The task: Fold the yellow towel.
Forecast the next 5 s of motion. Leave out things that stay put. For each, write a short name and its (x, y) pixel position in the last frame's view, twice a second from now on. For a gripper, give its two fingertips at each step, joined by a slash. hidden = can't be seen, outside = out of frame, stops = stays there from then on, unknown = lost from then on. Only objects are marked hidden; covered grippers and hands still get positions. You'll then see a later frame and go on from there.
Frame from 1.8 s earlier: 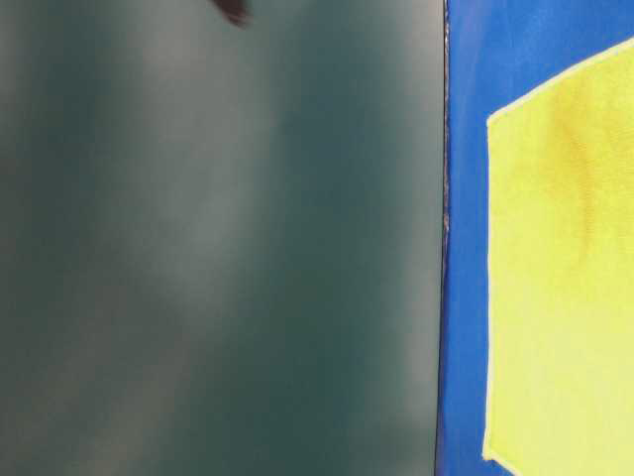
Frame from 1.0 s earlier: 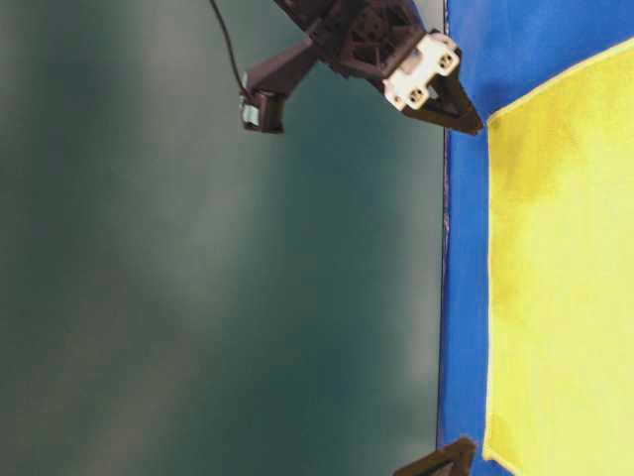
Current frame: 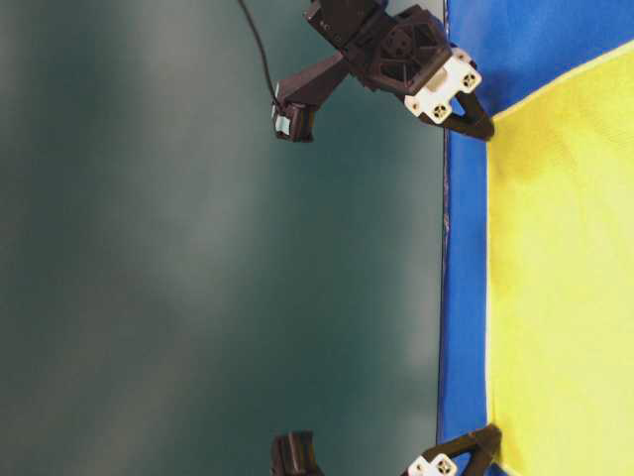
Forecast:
yellow towel: (565, 273) (548, 277) (564, 269) (585, 259) (595, 256) (595, 256) (595, 256) (595, 256) (595, 257) (592, 258) (528, 259)
right gripper: (492, 133)/(487, 138) (457, 125)/(453, 131) (481, 94)/(476, 100) (528, 58)/(522, 67) (595, 36)/(582, 48) (616, 42)/(589, 58) (597, 66)/(580, 78) (578, 90)/(571, 97) (574, 96)/(569, 103) (565, 94)/(559, 102) (439, 84)/(434, 91)
left gripper: (500, 432)/(493, 425) (458, 433)/(451, 426) outside outside outside outside outside outside outside outside outside

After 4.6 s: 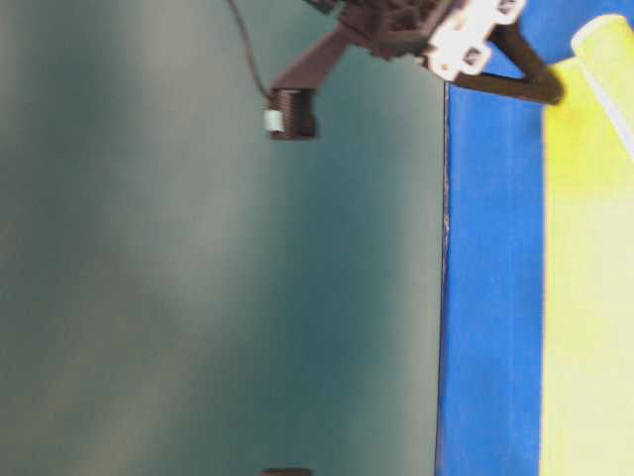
yellow towel: (590, 258) (508, 260) (489, 263) (466, 235) (469, 187) (481, 93) (514, 70) (556, 151) (561, 175) (564, 197) (563, 216)
right gripper: (562, 93)/(556, 101) (401, 80)/(396, 87) (373, 90)/(368, 96) (339, 148)/(333, 154) (328, 189)/(322, 196) (336, 135)/(331, 141) (370, 129)/(364, 135) (409, 213)/(403, 220) (411, 229)/(405, 236) (373, 194)/(367, 201) (292, 120)/(286, 126)
left gripper: outside outside (390, 473)/(382, 470) (365, 322)/(354, 316) (369, 165)/(355, 157) (405, 63)/(390, 59) (495, 56)/(480, 53) (603, 154)/(586, 143) (622, 184)/(585, 178) (528, 251)/(479, 249) (317, 371)/(302, 359)

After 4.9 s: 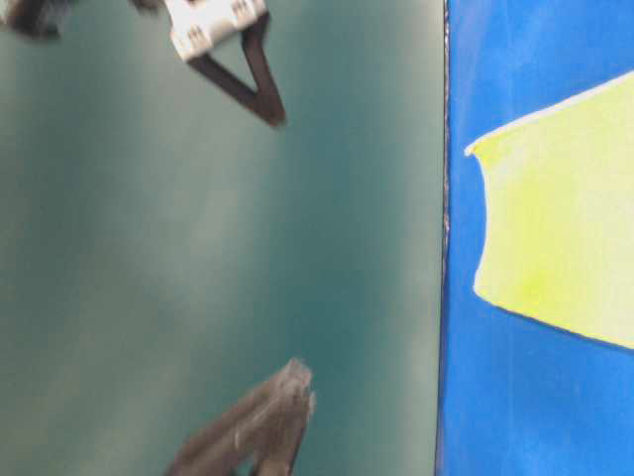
yellow towel: (563, 216) (563, 216) (563, 216) (563, 216) (563, 216) (563, 217) (555, 213) (542, 207) (551, 202) (577, 198) (592, 196)
right gripper: (284, 120)/(278, 126) (329, 121)/(324, 127) (375, 122)/(369, 128) (420, 123)/(414, 129) (481, 150)/(476, 159) (501, 166)/(496, 173) (482, 162)/(477, 168) (452, 151)/(447, 158) (467, 131)/(460, 138) (542, 107)/(534, 116) (605, 97)/(596, 108)
left gripper: (311, 375)/(296, 362) (344, 353)/(331, 342) (377, 332)/(367, 322) (410, 310)/(402, 302) (476, 294)/(468, 287) (494, 295)/(487, 288) (469, 292)/(463, 286) (442, 285)/(435, 279) (481, 299)/(473, 292) (575, 319)/(566, 311) (632, 328)/(632, 320)

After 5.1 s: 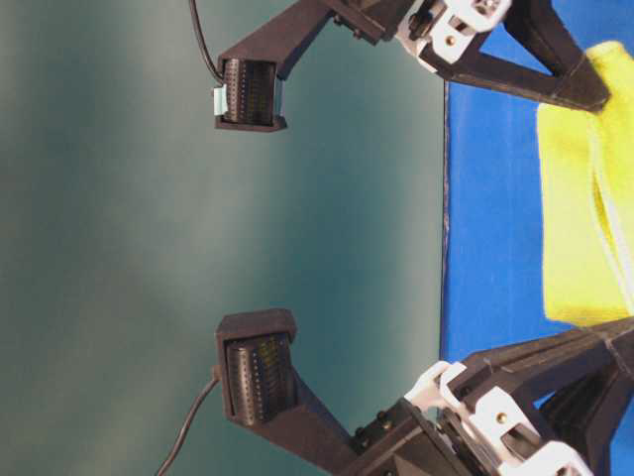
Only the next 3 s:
right gripper: (608, 98)/(598, 109) (632, 91)/(604, 104) (348, 45)/(333, 65) outside outside outside outside
left gripper: (632, 328)/(632, 320) (632, 339)/(601, 317) (396, 429)/(379, 413) outside outside outside outside

